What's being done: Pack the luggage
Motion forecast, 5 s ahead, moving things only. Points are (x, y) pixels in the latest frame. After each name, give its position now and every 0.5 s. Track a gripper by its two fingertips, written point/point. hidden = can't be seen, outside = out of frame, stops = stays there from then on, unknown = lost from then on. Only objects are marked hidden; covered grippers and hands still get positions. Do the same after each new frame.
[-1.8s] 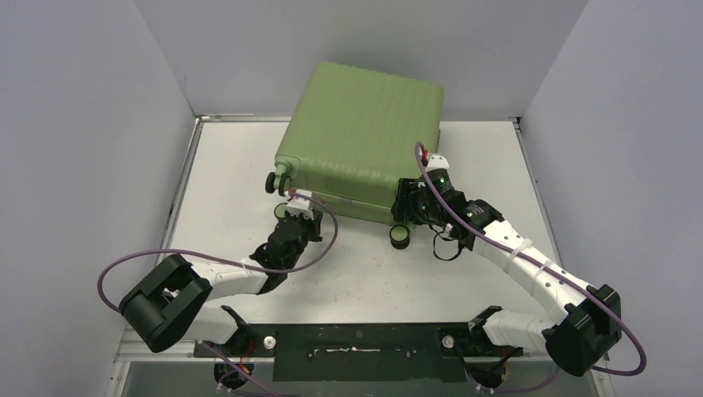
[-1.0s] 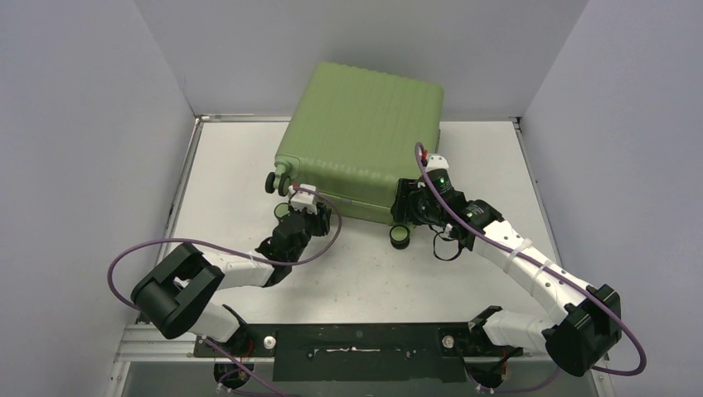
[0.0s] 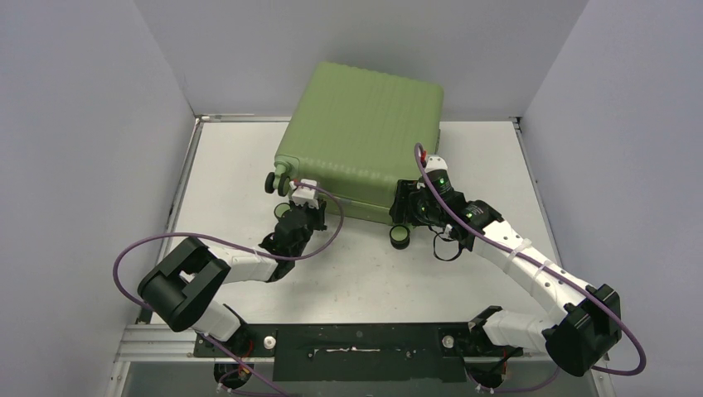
robot's left gripper: (324, 201)/(324, 201) (323, 205)/(323, 205) (325, 207)/(325, 207) (343, 212)/(343, 212) (368, 220)/(368, 220) (390, 226)/(390, 226) (401, 229)/(401, 229) (408, 229)/(408, 229) (412, 231)/(412, 231) (408, 234)/(408, 234) (401, 237)/(401, 237)
robot's right gripper: (391, 212)/(410, 212) (391, 212)/(410, 212) (390, 212)/(410, 212) (389, 213)/(409, 213) (387, 216)/(406, 217) (386, 217)/(405, 218) (386, 216)/(404, 218) (385, 214)/(403, 218) (385, 213)/(401, 219) (372, 216)/(386, 222) (363, 219)/(377, 225)

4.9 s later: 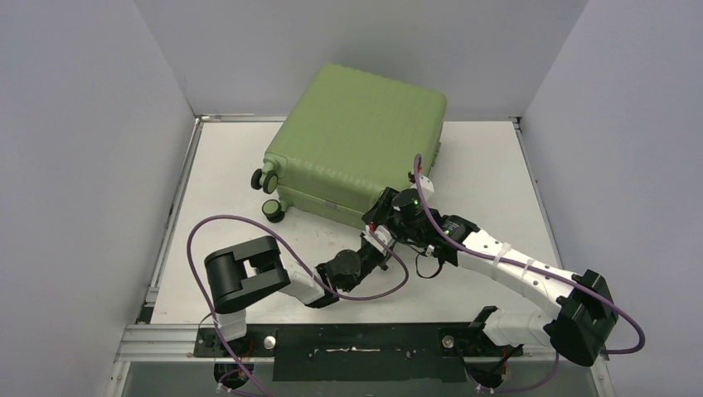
green hard-shell suitcase: (354, 149) (353, 149) (353, 149) (353, 149) (353, 149) (353, 149) (352, 149) (348, 147) (344, 146) (337, 143) (335, 144)
robot's left gripper: (401, 237)/(401, 237) (400, 268)/(410, 283) (354, 248)/(378, 271) (319, 236)/(347, 251) (322, 211)/(352, 220) (313, 219)/(341, 227) (306, 226)/(334, 232) (306, 227)/(334, 233) (301, 228)/(330, 233) (290, 226)/(320, 231) (283, 221)/(315, 227)
robot's right gripper: (363, 219)/(377, 225) (361, 220)/(375, 226) (382, 214)/(412, 213) (395, 241)/(418, 236) (379, 220)/(404, 216) (375, 221)/(395, 227) (376, 223)/(392, 224) (380, 225)/(397, 219) (361, 224)/(377, 217) (334, 219)/(350, 212) (333, 218)/(359, 207)

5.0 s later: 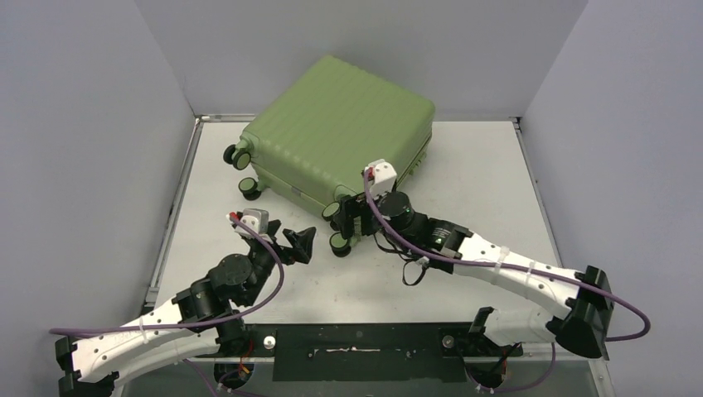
robot's left gripper: (282, 220)/(314, 226) (265, 205)/(301, 209) (249, 208)/(286, 209) (242, 208)/(279, 208) (244, 208)/(281, 208) (245, 208)/(282, 209) (247, 209)/(283, 209) stops
robot's right gripper: (335, 214)/(363, 203) (371, 252)/(393, 242) (352, 249)/(370, 243) (345, 233)/(358, 232) (342, 228)/(347, 228) (354, 231)/(354, 231) (357, 233)/(357, 233) (349, 236)/(360, 233) (344, 230)/(359, 227) (352, 228)/(358, 227) (357, 227)/(357, 227)

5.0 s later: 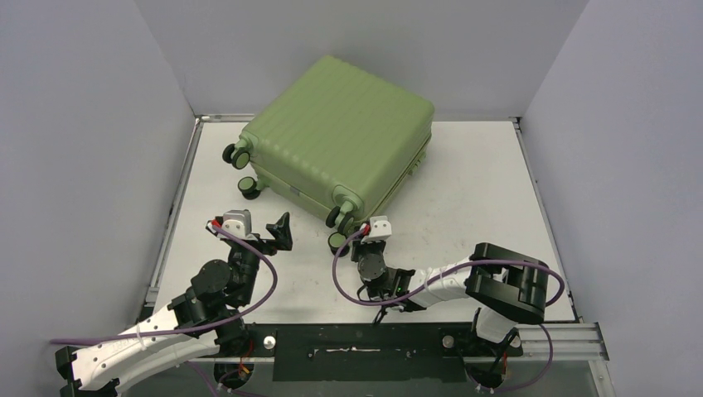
robot's left gripper: (251, 209)/(287, 211) (252, 209)/(288, 211) (252, 210)/(288, 212) (252, 210)/(288, 212) (253, 210)/(289, 212) (253, 210)/(289, 212) (256, 210)/(292, 213) (312, 208)/(344, 219) (348, 206)/(378, 218) (355, 208)/(372, 215) (359, 206)/(372, 212)
robot's right gripper: (357, 227)/(357, 227) (348, 238)/(358, 236) (340, 230)/(350, 229) (343, 227)/(346, 227) (348, 229)/(348, 229) (356, 230)/(356, 230) (369, 231)/(369, 231) (369, 232)/(369, 232) (369, 233)/(369, 233) (368, 233)/(368, 233) (374, 234)/(374, 234)

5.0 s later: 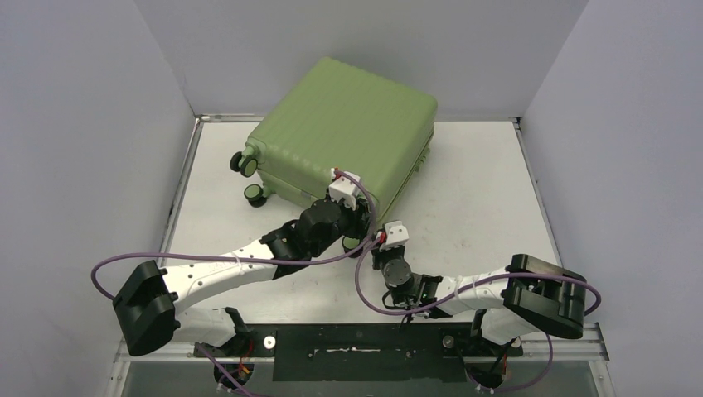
robot's left gripper: (359, 206)/(371, 212) (357, 207)/(369, 212) (356, 207)/(369, 212) (356, 207)/(369, 212) (355, 207)/(367, 212) (355, 206)/(367, 211) (354, 207)/(367, 212) (347, 209)/(361, 215) (290, 194)/(325, 204) (254, 211)/(291, 215) (251, 210)/(287, 213)
robot's right gripper: (375, 234)/(375, 234) (374, 233)/(374, 233) (360, 236)/(368, 233) (353, 232)/(369, 229) (353, 231)/(365, 229) (357, 229)/(359, 229) (379, 226)/(379, 226) (370, 229)/(379, 227) (362, 235)/(380, 231) (352, 238)/(369, 234) (351, 230)/(363, 230)

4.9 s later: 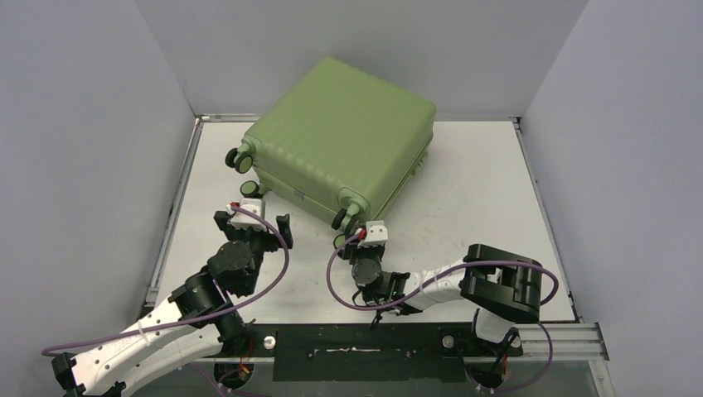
green hard-shell suitcase: (336, 145) (336, 145) (336, 145) (336, 145) (336, 145) (336, 145) (336, 145) (336, 145) (334, 146) (328, 153) (322, 159)
robot's left gripper: (251, 210)/(287, 213) (251, 210)/(287, 213) (282, 206)/(316, 215) (328, 196)/(359, 210) (343, 205)/(367, 216) (348, 216)/(360, 222) (347, 215)/(360, 221) (346, 215)/(359, 222) (340, 216)/(353, 222) (323, 224)/(336, 232) (313, 231)/(326, 239)
robot's right gripper: (350, 230)/(364, 229) (356, 229)/(356, 229) (358, 230)/(358, 230) (358, 230)/(358, 230) (358, 230)/(358, 230) (360, 231)/(360, 231) (366, 232)/(366, 232) (375, 230)/(375, 230) (371, 228)/(371, 228) (377, 226)/(377, 226) (410, 203)/(410, 203)

